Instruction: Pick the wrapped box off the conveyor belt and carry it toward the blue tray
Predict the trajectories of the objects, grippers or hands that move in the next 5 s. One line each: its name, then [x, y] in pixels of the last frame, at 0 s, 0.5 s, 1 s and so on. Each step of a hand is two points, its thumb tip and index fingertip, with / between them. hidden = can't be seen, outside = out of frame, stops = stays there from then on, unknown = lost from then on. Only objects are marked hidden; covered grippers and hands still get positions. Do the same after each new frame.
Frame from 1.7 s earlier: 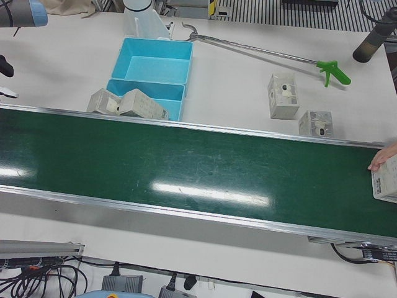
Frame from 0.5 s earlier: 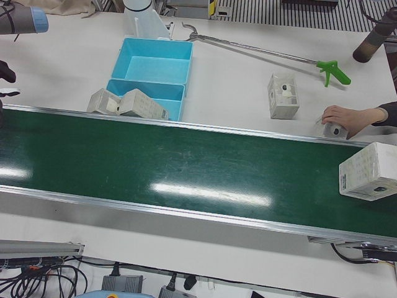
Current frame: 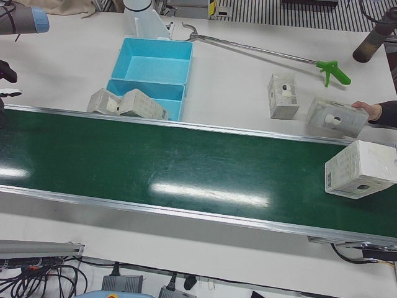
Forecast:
white plastic-wrapped box: [361, 169] [345, 168] [330, 166] [314, 164] [299, 162] [284, 161] [269, 159] [254, 157] [237, 155] [222, 153] [209, 152]
greyish plastic-wrapped box: [337, 118] [333, 120] [328, 122] [325, 122] [331, 120] [337, 118] [347, 111] [358, 102] [354, 107] [349, 101] [345, 94]
five-fingered robot hand: [22, 93]/[0, 153] [25, 92]/[2, 154] [28, 92]/[5, 155] stops
human hand: [352, 105]/[346, 116] [352, 112]/[341, 113] [353, 119]/[336, 110] [354, 124]/[333, 107] [357, 122]/[340, 102] [360, 120]/[346, 96] [357, 110]/[340, 99] [352, 96]/[328, 105] [364, 99]/[350, 98] [369, 100]/[352, 102] [365, 100]/[340, 113]

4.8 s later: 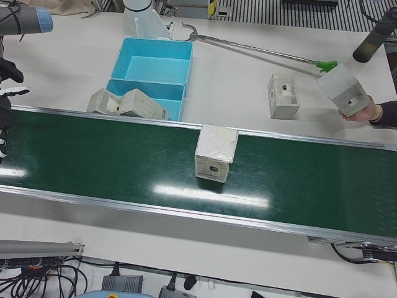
white plastic-wrapped box: [216, 153] [200, 151] [184, 149] [169, 147] [155, 146] [141, 144] [126, 143] [111, 141] [102, 140] [86, 138] [70, 136]
greyish plastic-wrapped box: [344, 90] [347, 99] [349, 107] [351, 114] [351, 112] [352, 109] [350, 108] [344, 111] [332, 117] [347, 98] [367, 80]
five-fingered robot hand: [29, 91]/[6, 155] [30, 91]/[7, 155] [30, 91]/[8, 155] [31, 92]/[8, 155] [31, 95]/[8, 156] [31, 98]/[7, 158] [30, 100]/[6, 159] [29, 101]/[5, 160] [29, 101]/[5, 160] [31, 100]/[6, 162] [33, 100]/[8, 161]
human hand: [366, 97]/[339, 112] [364, 103]/[342, 114] [362, 108]/[345, 115] [361, 111]/[346, 117] [360, 110]/[341, 117] [360, 108]/[336, 118] [359, 107]/[332, 117] [357, 107]/[331, 115] [350, 104]/[338, 121] [345, 103]/[339, 119] [342, 103]/[339, 115]

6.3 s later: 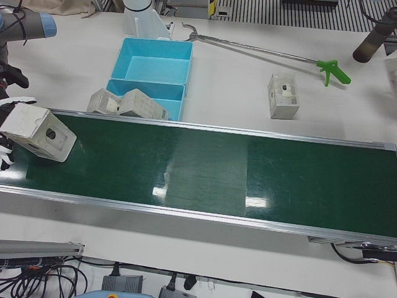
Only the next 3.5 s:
white plastic-wrapped box: [38, 132] [27, 129] [47, 116] [87, 96] [126, 76] [137, 72] [142, 72] [145, 72]
greyish plastic-wrapped box: [395, 74] [367, 108] [355, 121] [353, 120] [351, 119] [364, 111] [380, 103] [388, 98]
five-fingered robot hand: [36, 101]/[12, 151] [26, 104]/[14, 142] [42, 95]/[38, 123] [76, 78]/[77, 96] [110, 61]/[116, 70] [121, 50]/[126, 66] [128, 40]/[130, 66] [131, 34]/[133, 66]
human hand: outside [359, 109]/[328, 127] [360, 109]/[329, 127] [361, 109]/[329, 126] [362, 109]/[330, 126] [373, 103]/[344, 117] [386, 95]/[362, 107] [394, 90]/[372, 102]

